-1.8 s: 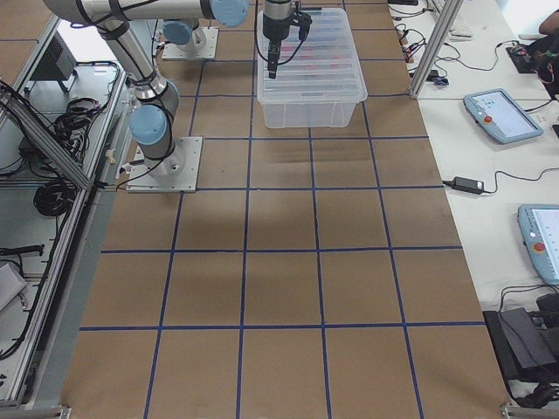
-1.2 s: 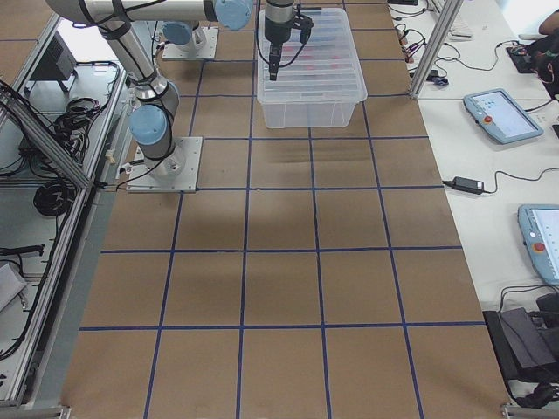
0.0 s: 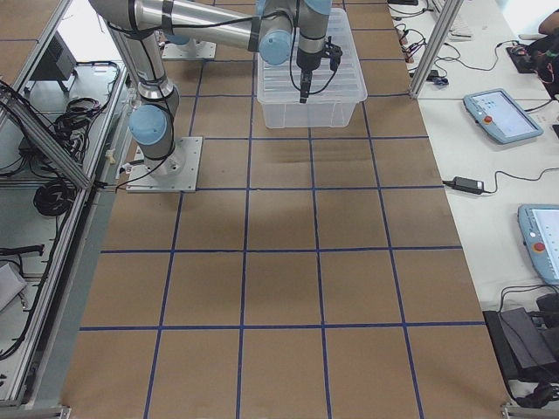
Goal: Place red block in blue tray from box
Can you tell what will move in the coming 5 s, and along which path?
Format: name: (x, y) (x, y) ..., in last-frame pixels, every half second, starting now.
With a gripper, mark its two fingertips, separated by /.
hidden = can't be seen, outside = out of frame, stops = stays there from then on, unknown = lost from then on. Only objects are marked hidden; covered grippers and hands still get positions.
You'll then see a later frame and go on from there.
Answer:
clear plastic box lid: (307, 52) (307, 52) (307, 52) (308, 56) (308, 60) (309, 67) (309, 77) (309, 84) (310, 87) stops
robot's left gripper: outside outside outside outside outside outside outside outside outside outside/(315, 9) (311, 22)/(313, 33)
robot's right gripper: (304, 85)/(303, 102) (309, 91)/(307, 108) (310, 96)/(308, 113) (310, 99)/(309, 116) (313, 105)/(311, 122) (315, 116)/(314, 133) (315, 129)/(316, 149) (314, 139)/(315, 159) (315, 143)/(317, 162) (316, 143)/(319, 162) (314, 122)/(317, 142)

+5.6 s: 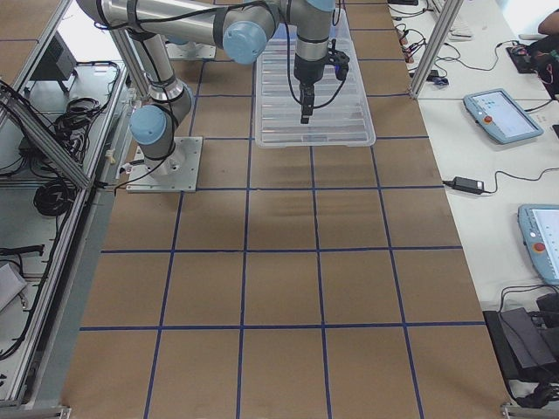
robot's left gripper: (307, 35)/(311, 46) (305, 44)/(309, 56) (305, 51)/(308, 57) (312, 45)/(314, 49) (309, 22)/(312, 26) outside outside (307, 16)/(307, 19) outside/(305, 5) outside outside
robot's right gripper: (304, 104)/(305, 123) (302, 105)/(304, 124) (303, 106)/(305, 126) (303, 107)/(305, 126) (301, 107)/(303, 127) (300, 109)/(302, 128) (297, 115)/(299, 134) (300, 124)/(302, 143) (305, 133)/(309, 152) (307, 151)/(310, 172) (310, 153)/(311, 174)

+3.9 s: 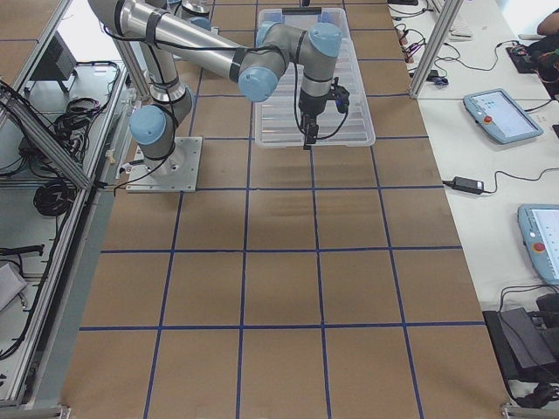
clear plastic box lid: (310, 89) (310, 89) (310, 89) (310, 89) (310, 84) (310, 77) (309, 64) (307, 55) stops
robot's left gripper: (304, 6)/(305, 12) outside outside outside outside outside stops
robot's right gripper: (304, 130)/(307, 149) (307, 148)/(309, 169) (309, 154)/(311, 175) (310, 150)/(310, 171) (310, 147)/(310, 167) (312, 132)/(311, 151) (313, 117)/(310, 134) (311, 105)/(308, 121) (311, 102)/(308, 118) (303, 90)/(299, 106) (296, 70)/(292, 87)

